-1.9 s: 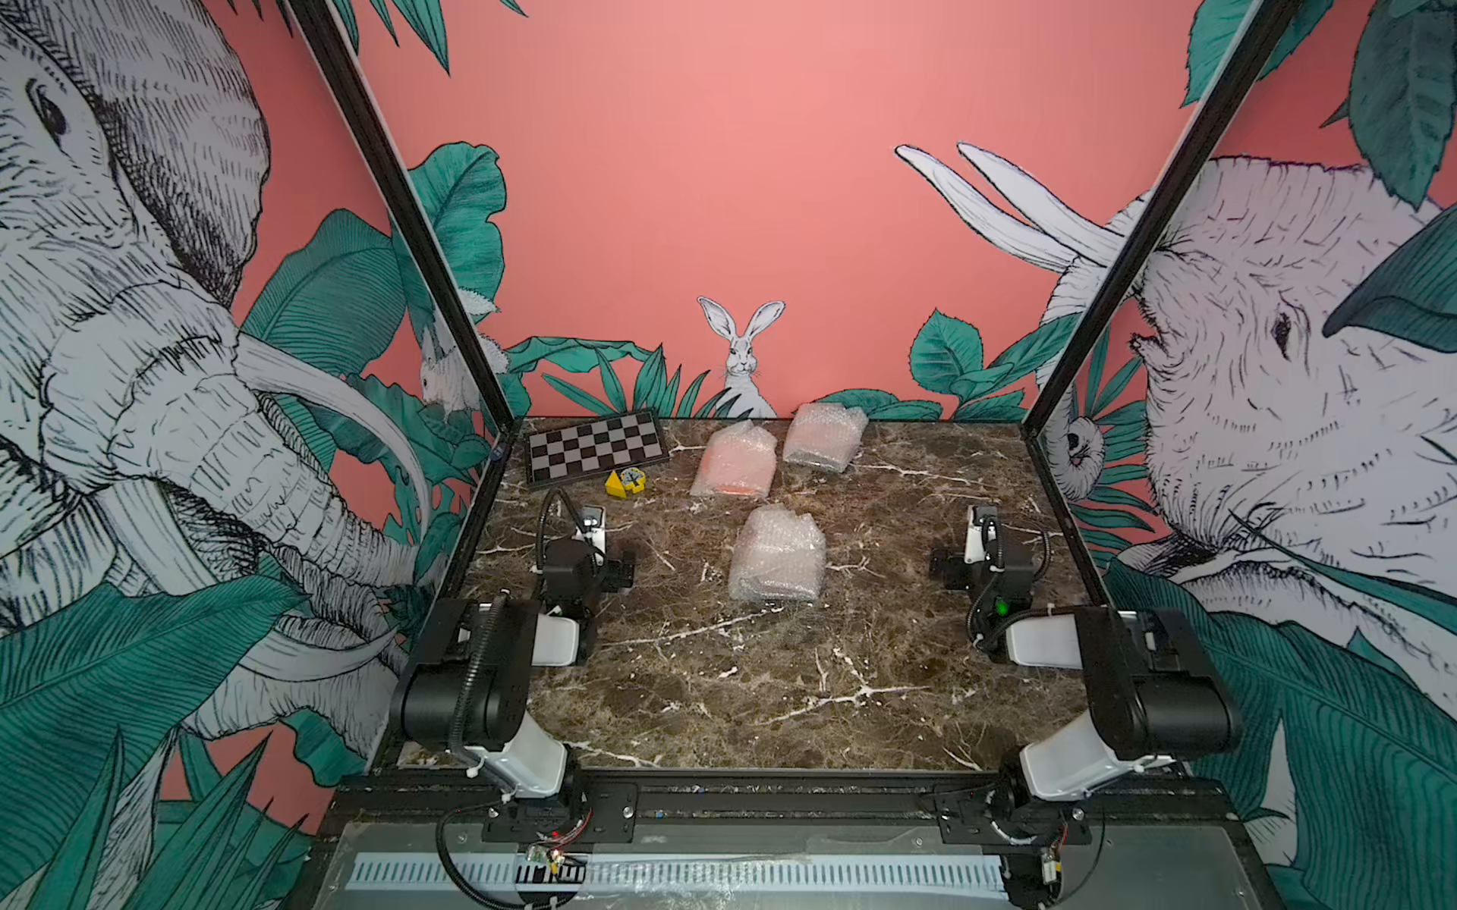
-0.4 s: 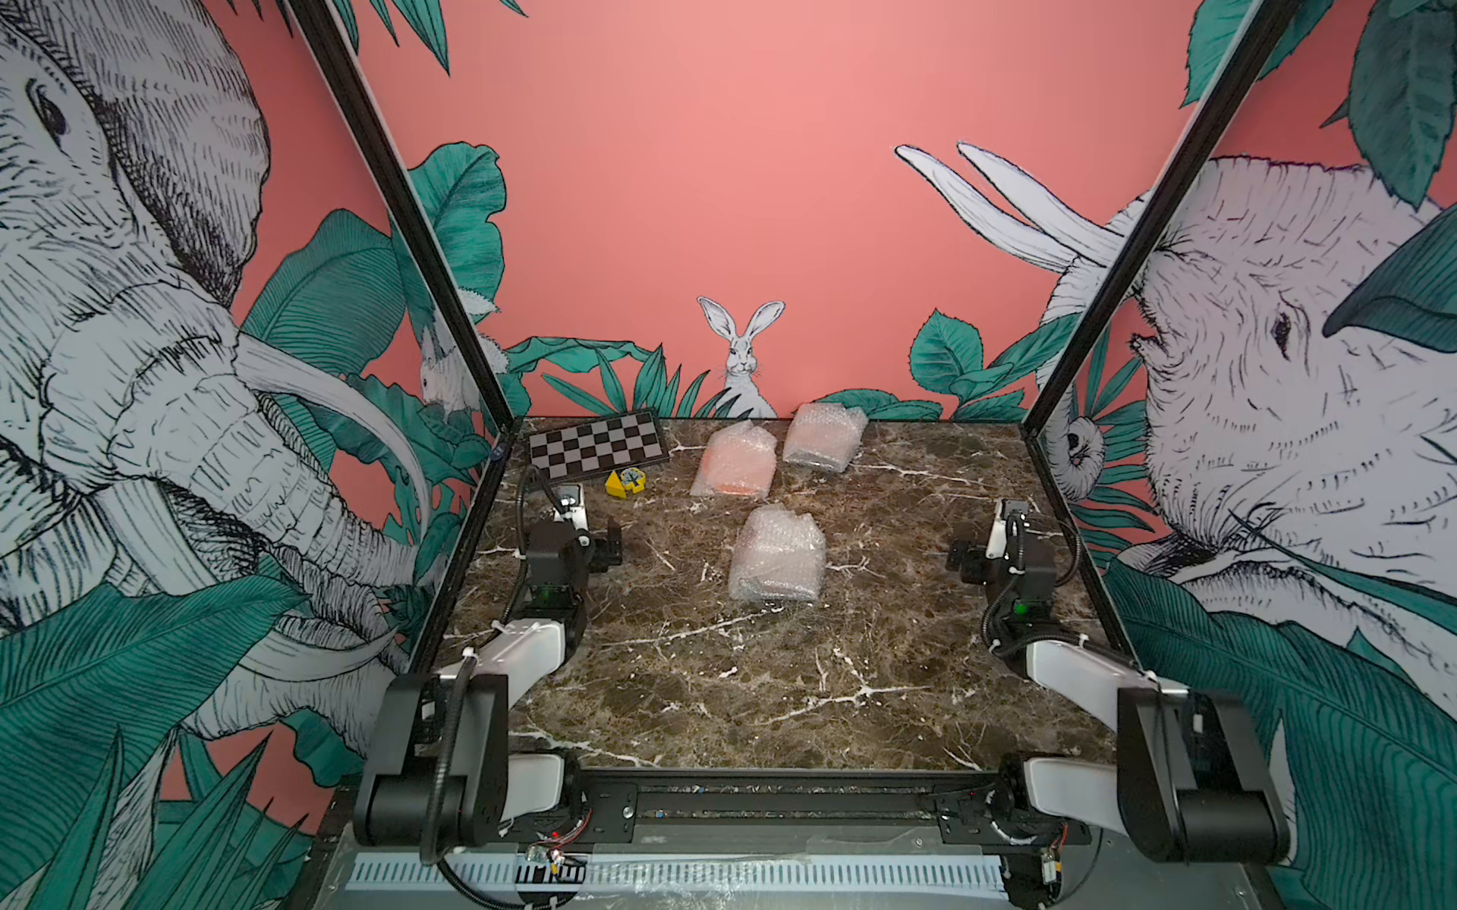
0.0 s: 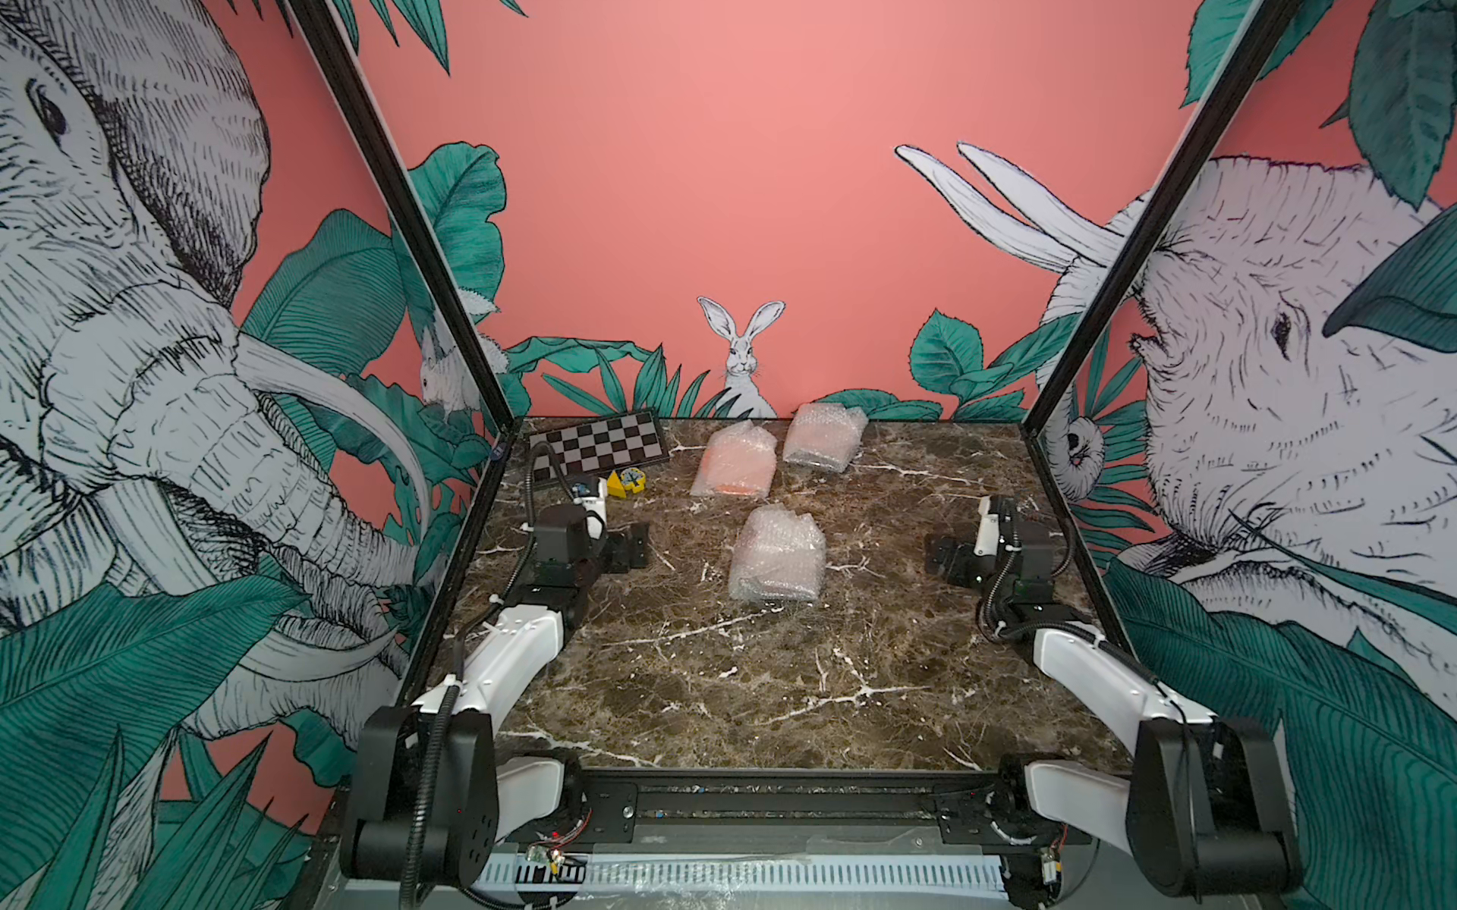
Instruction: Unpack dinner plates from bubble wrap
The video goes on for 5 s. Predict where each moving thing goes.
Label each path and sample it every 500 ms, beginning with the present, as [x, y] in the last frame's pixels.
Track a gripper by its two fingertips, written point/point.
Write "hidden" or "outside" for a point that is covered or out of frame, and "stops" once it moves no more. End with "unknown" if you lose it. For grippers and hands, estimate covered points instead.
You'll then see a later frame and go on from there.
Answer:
left gripper: [646, 562]/[649, 528] [722, 551]/[722, 541] [749, 548]/[749, 541] [752, 557]/[752, 550] [748, 574]/[749, 566] [756, 580]/[762, 566] [776, 589]/[788, 573] stops
right gripper: [927, 571]/[927, 539] [851, 560]/[851, 551] [831, 557]/[831, 551] [822, 556]/[822, 549] [813, 561]/[813, 554] [816, 569]/[816, 561] [817, 573]/[817, 564] [816, 573]/[816, 564] stops

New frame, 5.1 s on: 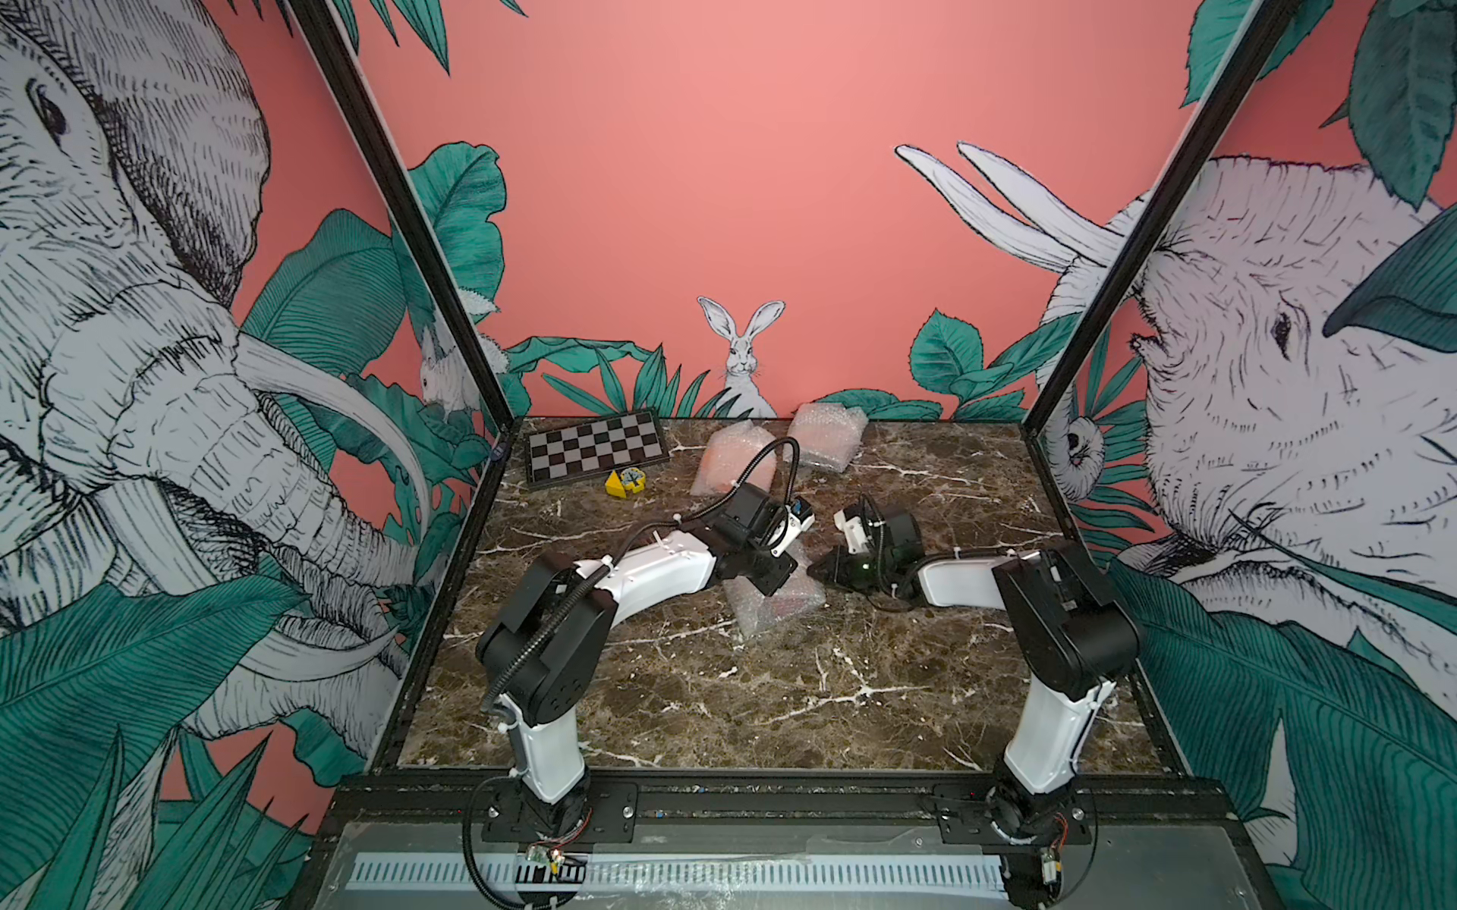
clear bubble wrap sheet: [774, 580] [776, 582] [779, 582] [773, 582] [767, 582] [763, 582] [754, 585] [749, 585] stops
left gripper: [785, 582]/[797, 566] [772, 580]/[783, 562] [749, 594]/[758, 576] [730, 606]/[738, 588] [708, 621]/[715, 603] [699, 603]/[708, 582] [749, 576]/[760, 560] [733, 587]/[740, 573] [705, 608]/[710, 598] stops
right gripper: [806, 573]/[806, 566] [808, 573]/[808, 566] [813, 571]/[813, 564] [789, 573]/[787, 564] [781, 582]/[779, 573] [779, 585]/[776, 576] [779, 585]/[776, 576] [776, 585]/[774, 576] [776, 583]/[774, 574] [769, 568]/[767, 559] [754, 559]/[752, 550]

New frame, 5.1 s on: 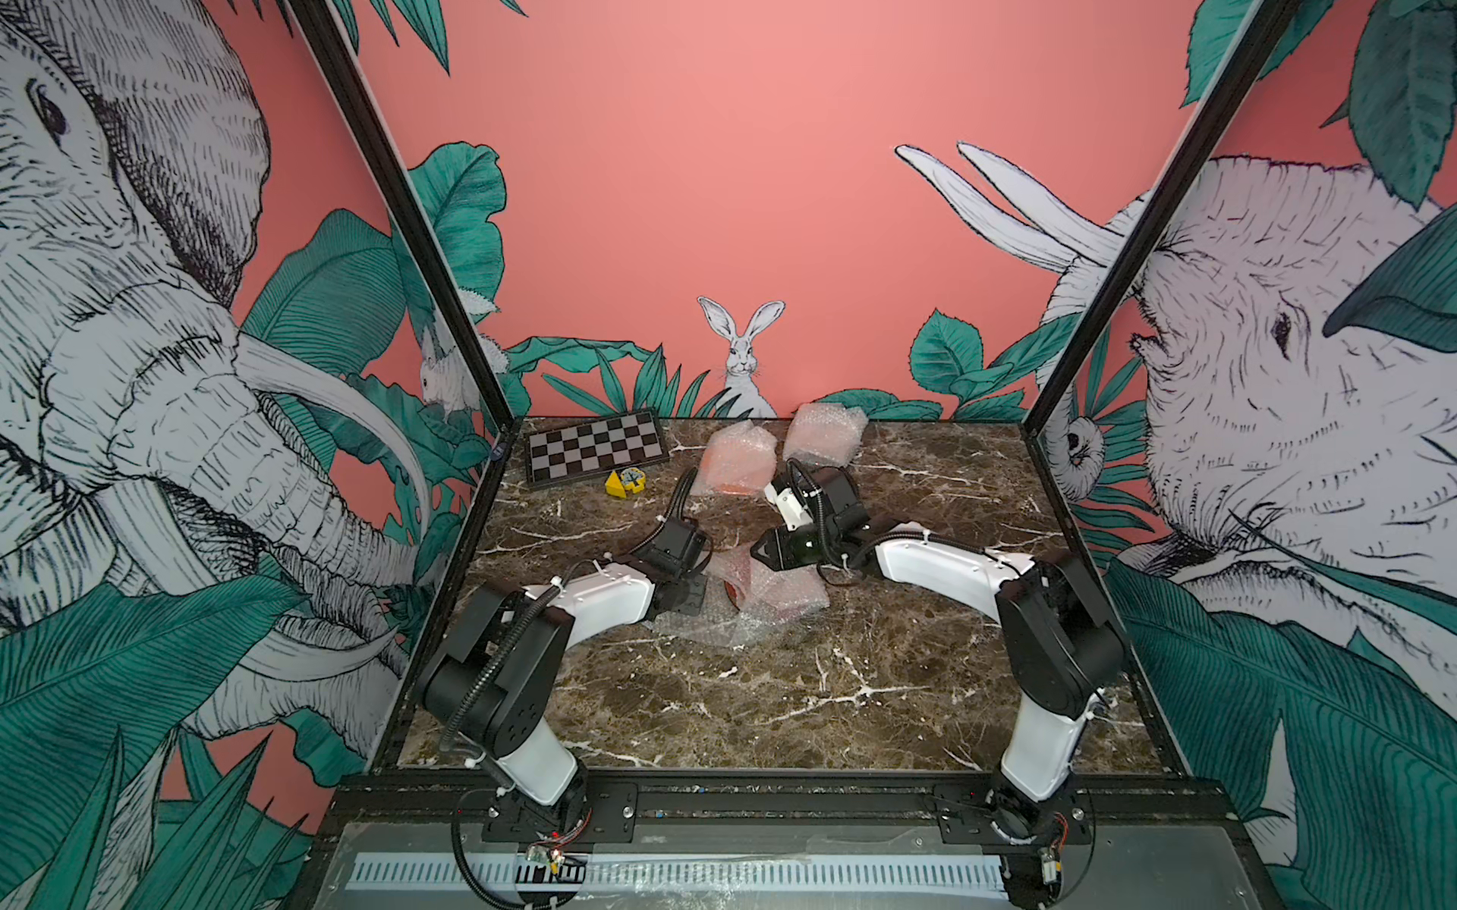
left gripper: [697, 610]/[701, 601] [694, 610]/[703, 587] [709, 602]/[718, 580] [724, 594]/[733, 573] [722, 599]/[731, 578] stops
right gripper: [751, 557]/[749, 548] [754, 564]/[751, 555] [757, 562]/[755, 553] [760, 560]/[758, 551] [788, 561]/[786, 551] [816, 563]/[813, 552] [842, 565]/[840, 554] [867, 563]/[864, 552] [876, 562]/[871, 549] [859, 568]/[852, 552] [842, 573]/[833, 555]

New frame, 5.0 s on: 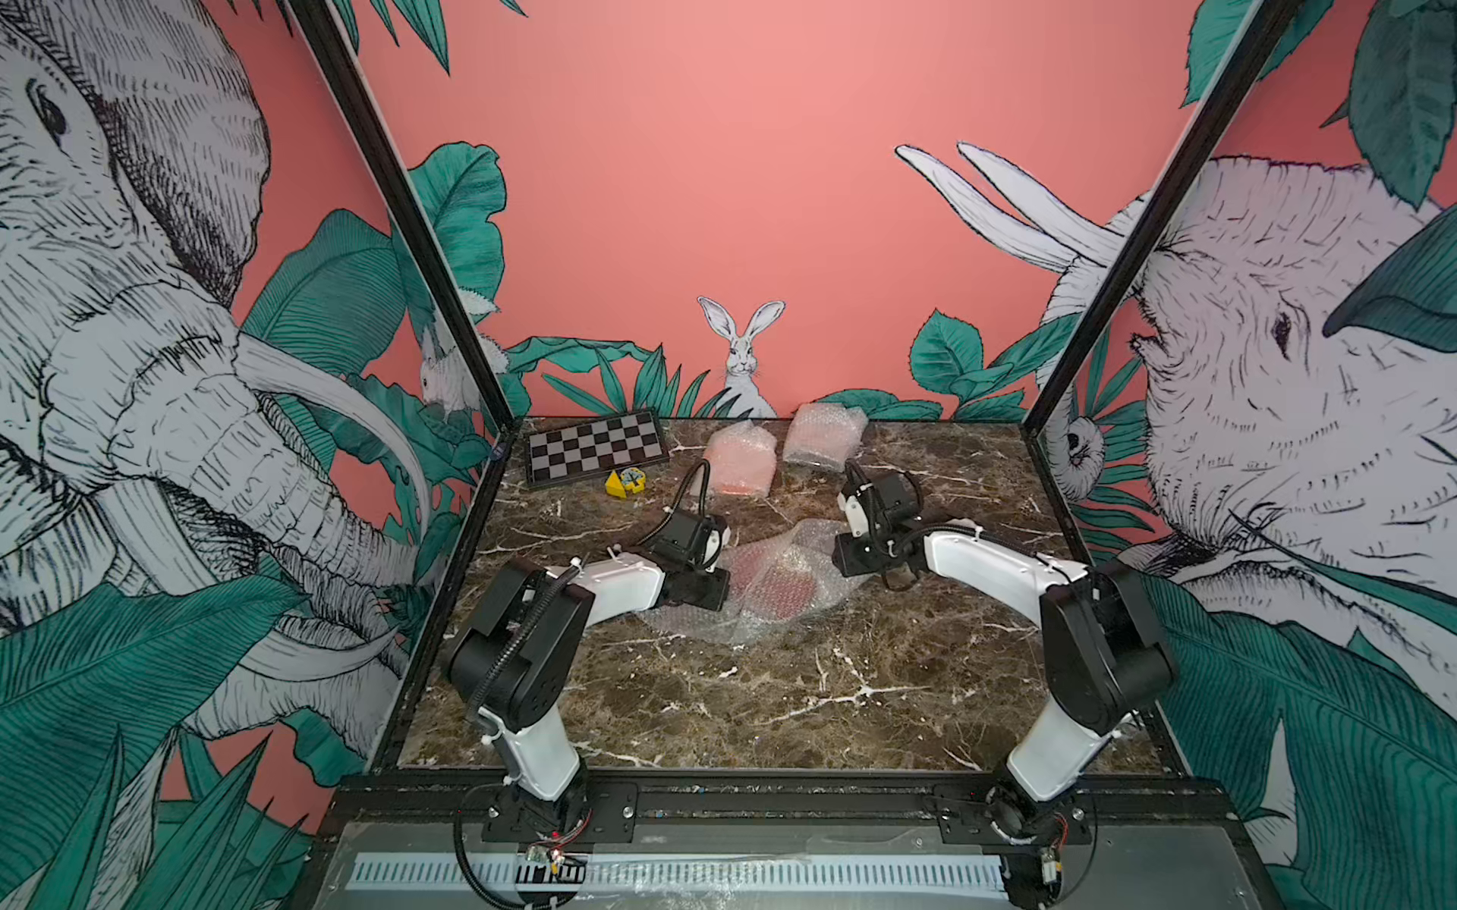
left gripper: [719, 610]/[726, 587] [720, 605]/[733, 582] [721, 599]/[741, 577] [731, 614]/[754, 591] [738, 614]/[760, 591] [738, 619]/[760, 594] [742, 610]/[760, 587] [741, 588]/[753, 571] [733, 569]/[743, 558] [722, 567]/[729, 558] [710, 556]/[717, 548]

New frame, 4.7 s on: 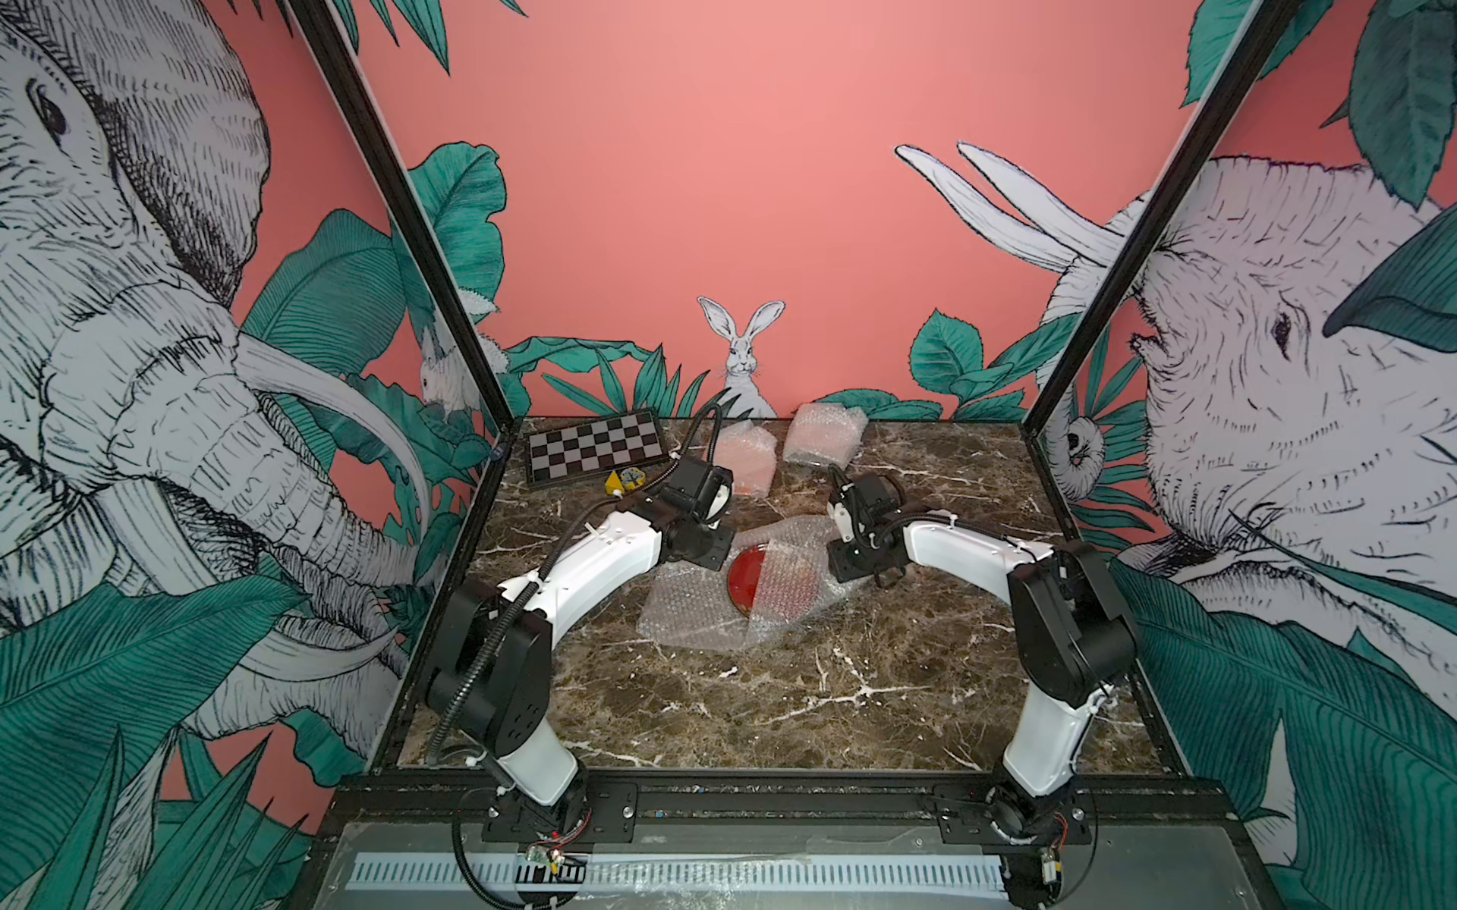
left gripper: [717, 566]/[724, 557] [706, 548]/[713, 541] [699, 537]/[708, 530] [708, 547]/[717, 535] [712, 557]/[721, 541] [707, 563]/[716, 547] [706, 570]/[715, 554] stops
right gripper: [838, 580]/[831, 564] [833, 573]/[826, 560] [833, 573]/[826, 560] [833, 573]/[826, 560] [833, 573]/[826, 560] [821, 565]/[812, 550] [800, 552]/[788, 533] [781, 544]/[768, 523] [771, 546]/[760, 529] [768, 552]/[758, 536] [769, 556]/[761, 545]

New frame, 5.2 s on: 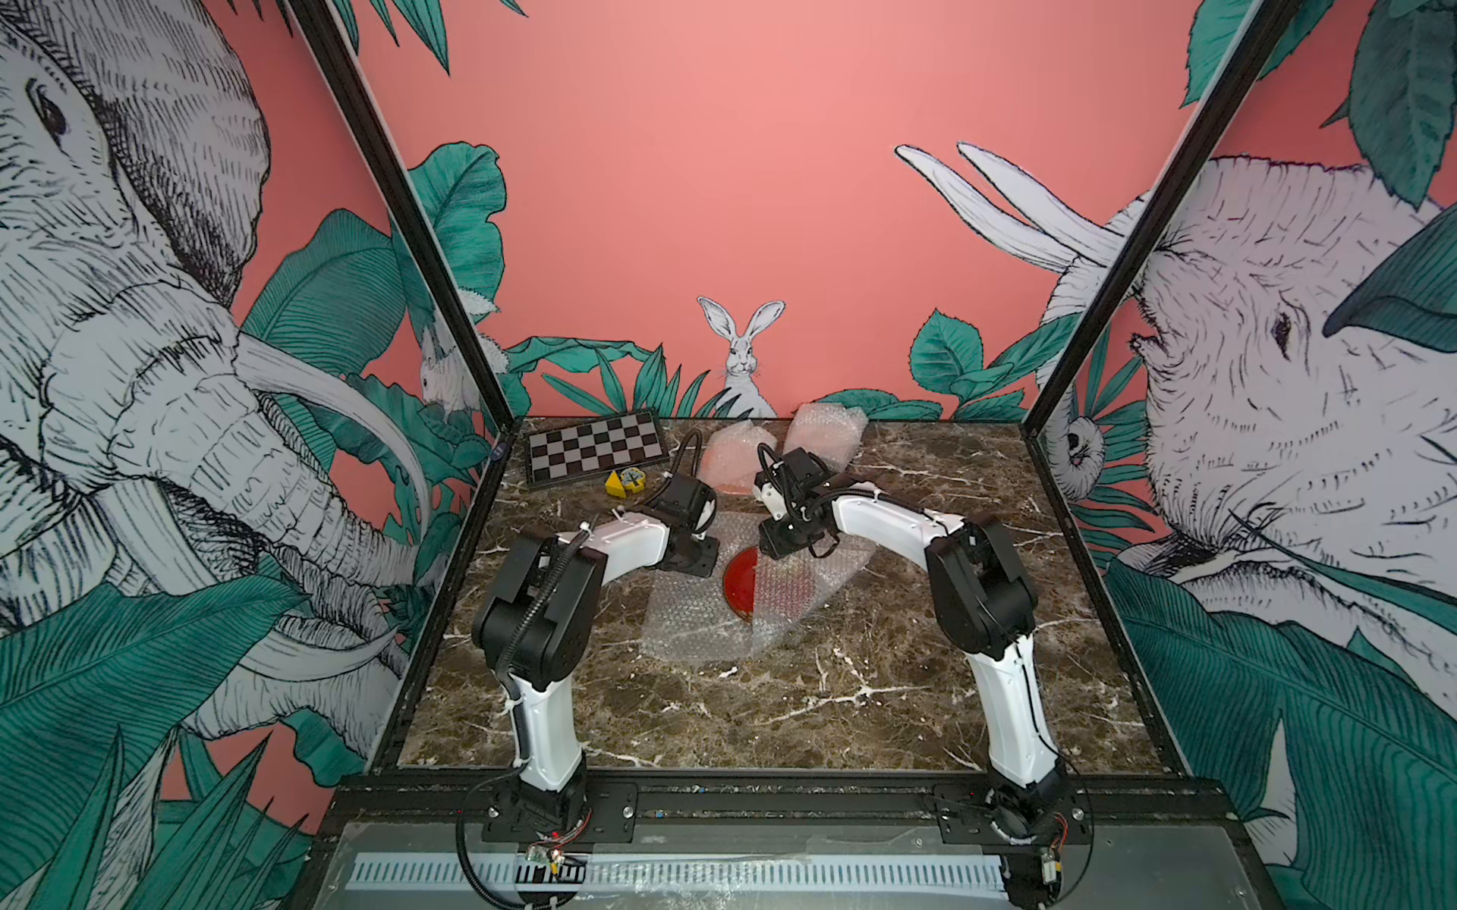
right gripper: [769, 557]/[763, 548] [775, 557]/[768, 548] [792, 573]/[785, 563] [811, 592]/[804, 581] [833, 620]/[826, 608] [855, 639]/[849, 628] [873, 638]/[866, 625] [874, 638]/[861, 610] [874, 635]/[861, 604] [866, 647]/[852, 619] [856, 662]/[842, 639]

